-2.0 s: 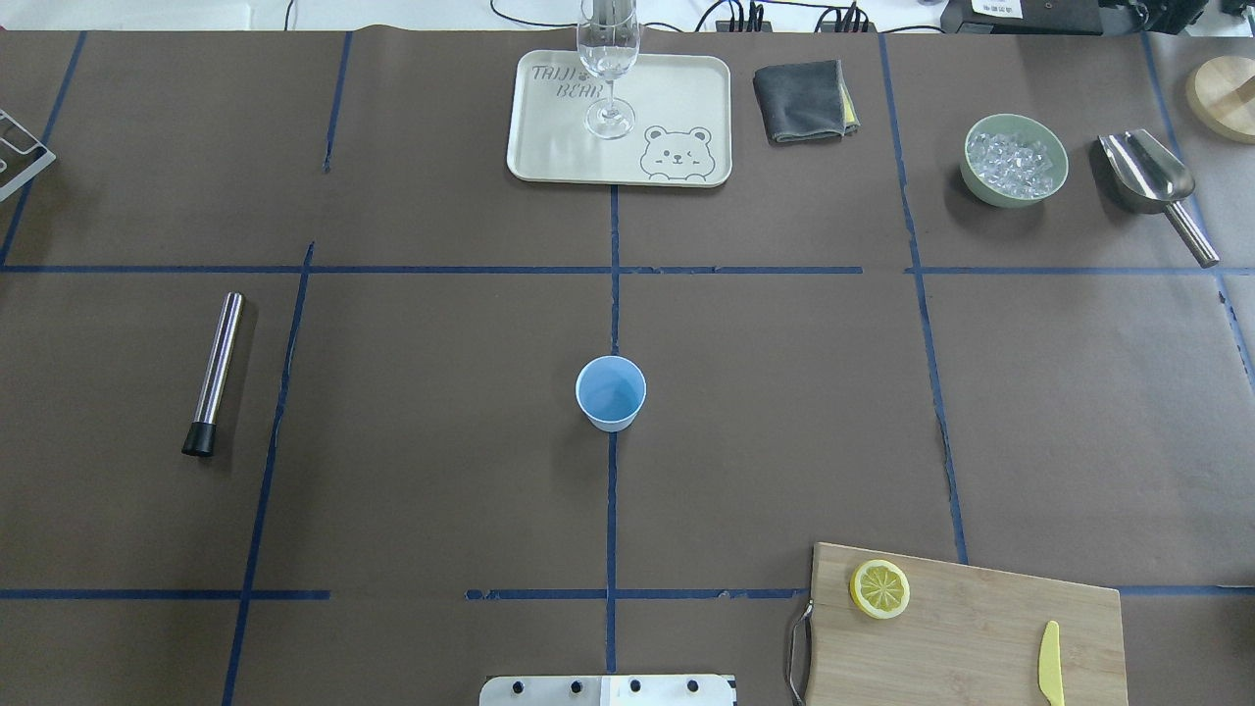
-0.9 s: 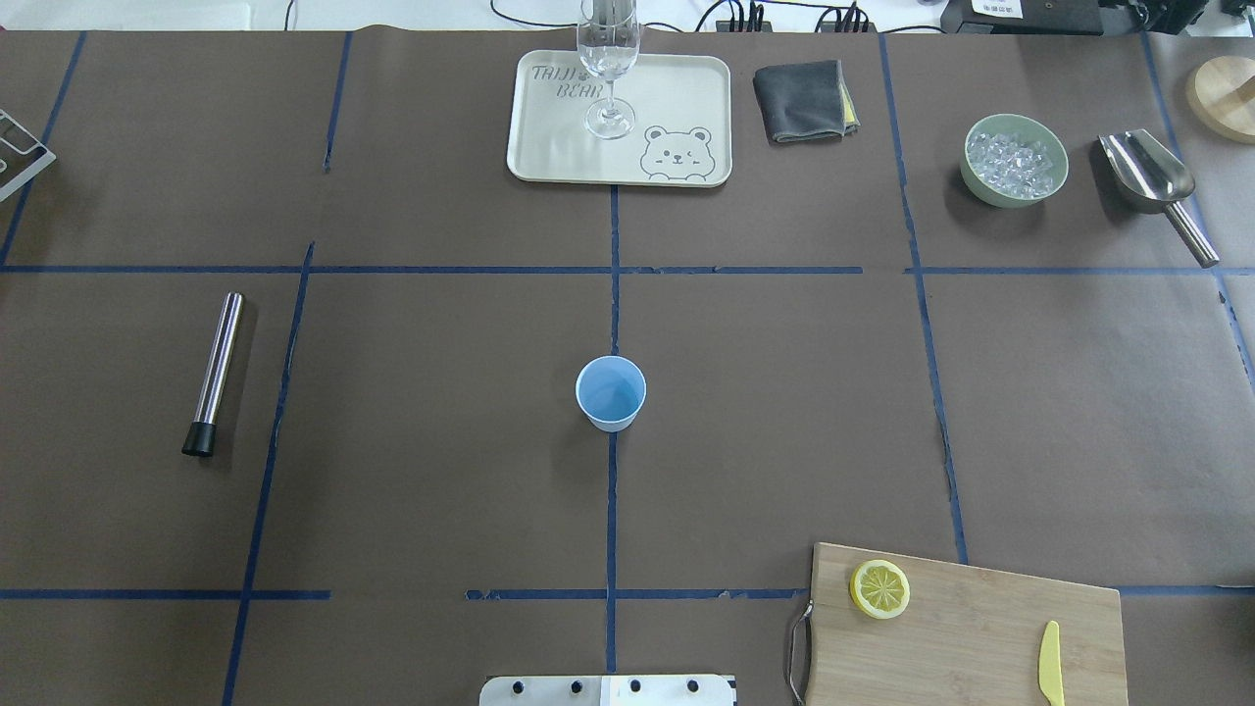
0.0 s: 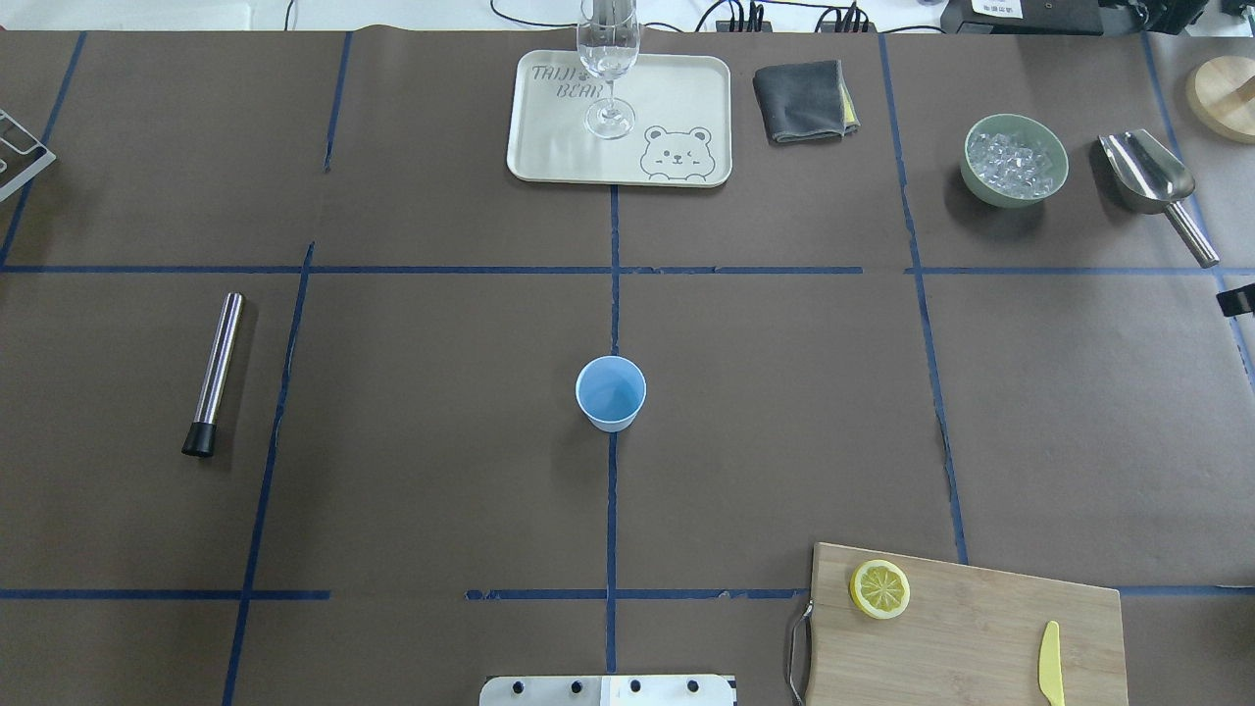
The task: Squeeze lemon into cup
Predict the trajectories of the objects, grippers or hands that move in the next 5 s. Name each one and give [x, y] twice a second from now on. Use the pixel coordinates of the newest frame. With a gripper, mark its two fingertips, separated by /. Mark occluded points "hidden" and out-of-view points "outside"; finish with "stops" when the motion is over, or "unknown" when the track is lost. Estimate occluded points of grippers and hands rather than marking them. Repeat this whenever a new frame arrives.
lemon slice: [881, 586] [881, 586] [881, 586] [881, 586] [881, 586] [881, 586] [881, 586] [881, 586] [879, 584] [869, 575] [855, 561]
lemon slice: [876, 590] [876, 590] [876, 590] [876, 590] [876, 590] [876, 590] [876, 590] [876, 590] [875, 587] [863, 579] [841, 566]
robot's right gripper: [1222, 306]/outside [1031, 397]/[1117, 388] [927, 492]/[1013, 488] [853, 541]/[935, 539] [834, 564]/[914, 560] [837, 584]/[915, 577] [842, 591]/[916, 584] [848, 590]/[905, 585] [848, 588]/[901, 584] [841, 586]/[896, 581] [807, 562]/[857, 560]

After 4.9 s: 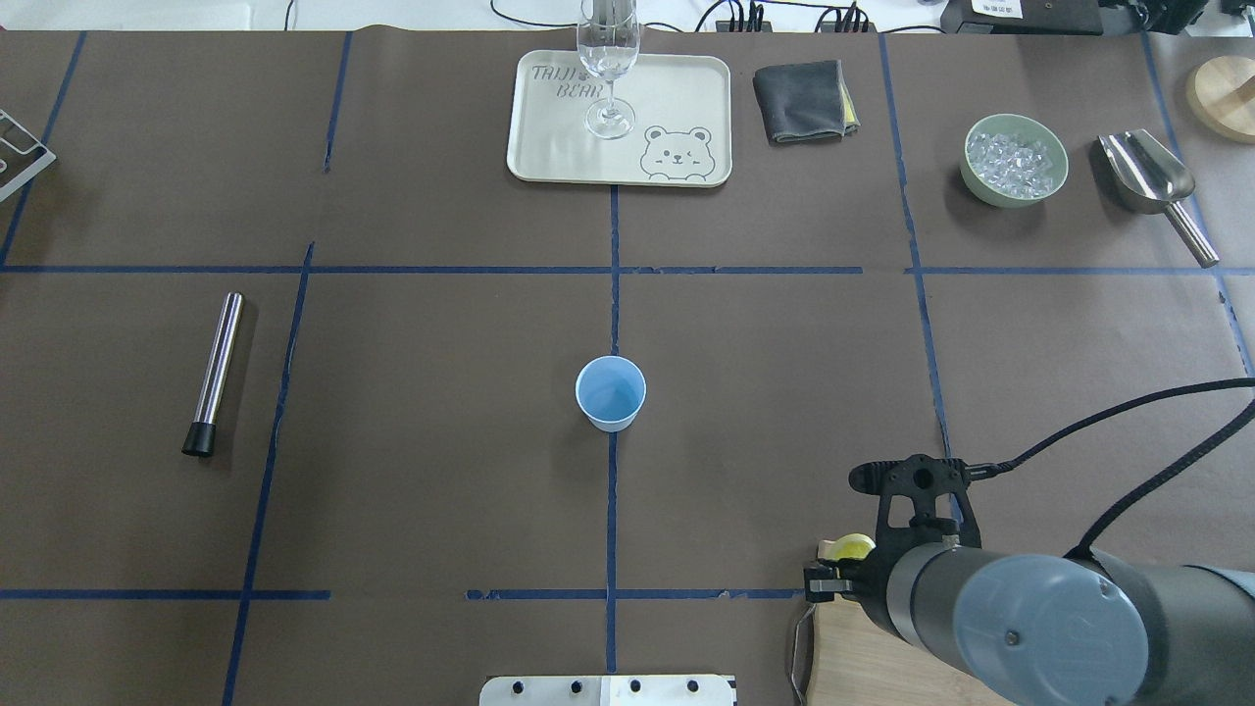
lemon slice: [855, 561] hidden hidden hidden [612, 377] [612, 381] [612, 389] stops
robot's left gripper: outside outside outside outside outside outside outside outside outside [1, 193]/[63, 219] [110, 258]/[162, 260]
robot's right gripper: [819, 570]/[872, 567] [747, 505]/[798, 507] [662, 424]/[712, 429] [597, 362]/[643, 368] [588, 371]/[628, 376] [570, 371]/[647, 381] [609, 346]/[694, 347] [804, 238]/[886, 220] [1082, 214]/[1163, 191] outside outside

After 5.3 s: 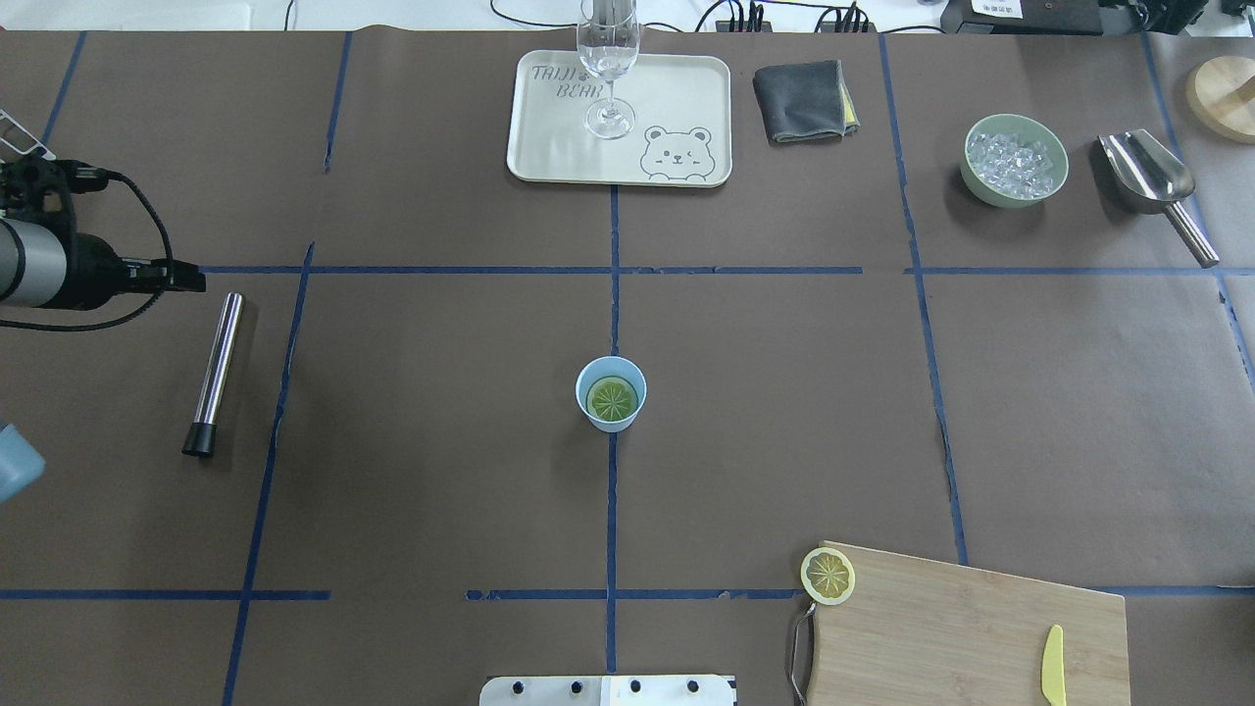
steel muddler with black tip: [214, 375] [214, 375] [214, 375] [214, 375] [214, 375] [210, 375] [212, 370] [266, 331] [351, 279] [461, 244] [531, 263]
robot's left gripper: [157, 284]/[205, 283] [200, 288]/[247, 292] [194, 294]/[240, 303] [197, 296]/[242, 304] [205, 304]/[249, 313] [216, 313]/[254, 321] [230, 311]/[250, 316] [270, 278]/[290, 284] [368, 195]/[385, 204] [469, 150]/[485, 165] [579, 223]/[593, 245]

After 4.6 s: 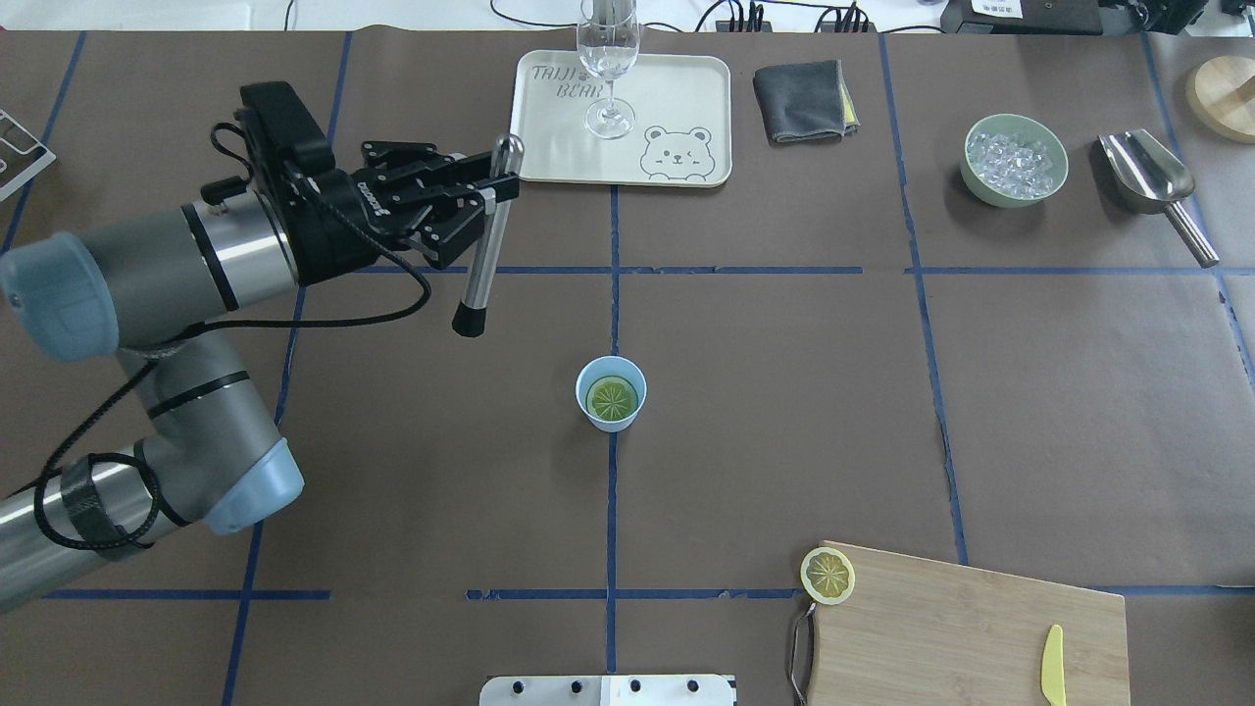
steel muddler with black tip: [488, 235] [545, 272] [601, 308] [635, 331] [634, 335] [630, 335] [593, 281] [510, 252] [360, 275] [269, 335] [213, 378]
robot's left gripper: [502, 163]/[517, 181] [603, 247]/[617, 269] [640, 277]/[654, 299] [639, 275]/[654, 296] [630, 301]/[644, 320] [641, 274]/[657, 295] [623, 203]/[639, 224] [544, 183]/[559, 203] [391, 209]/[407, 226] [266, 277]/[286, 285] [224, 313]/[245, 317]

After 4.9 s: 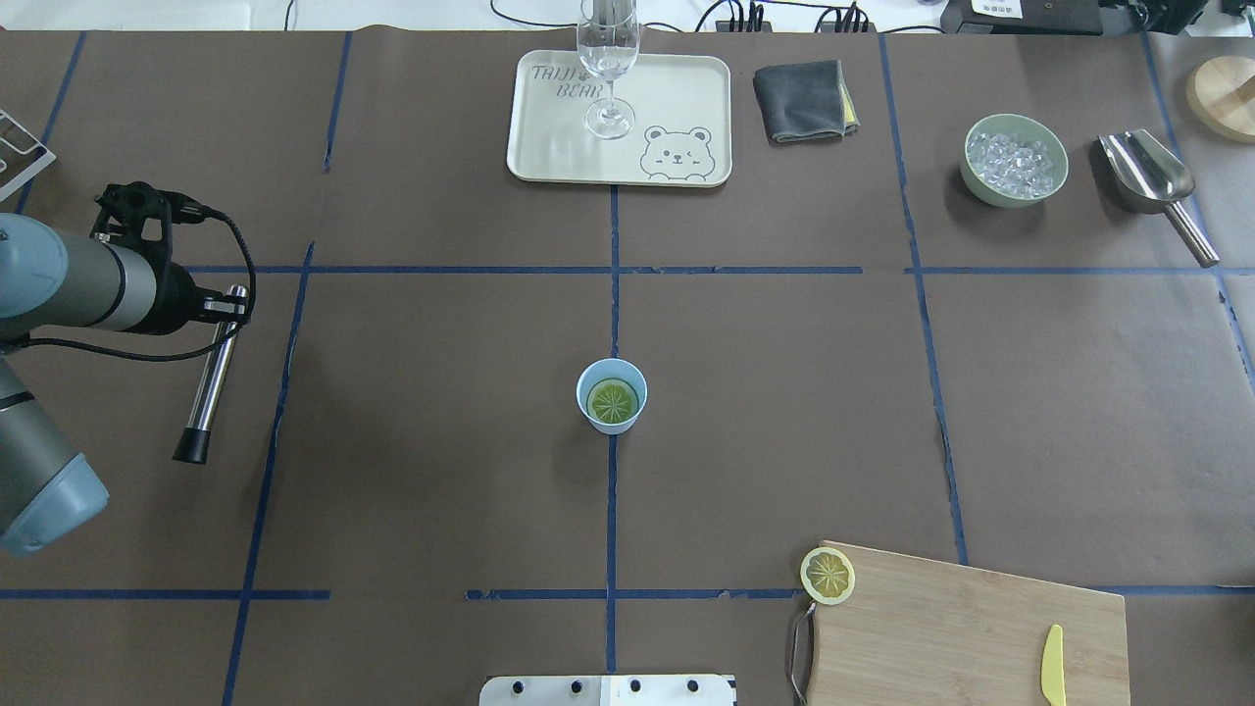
robot's left gripper: [228, 309]/[249, 313] [216, 323]/[238, 326] [215, 324]/[242, 327] [168, 287]/[237, 306] outside/[54, 218] outside outside outside outside stops

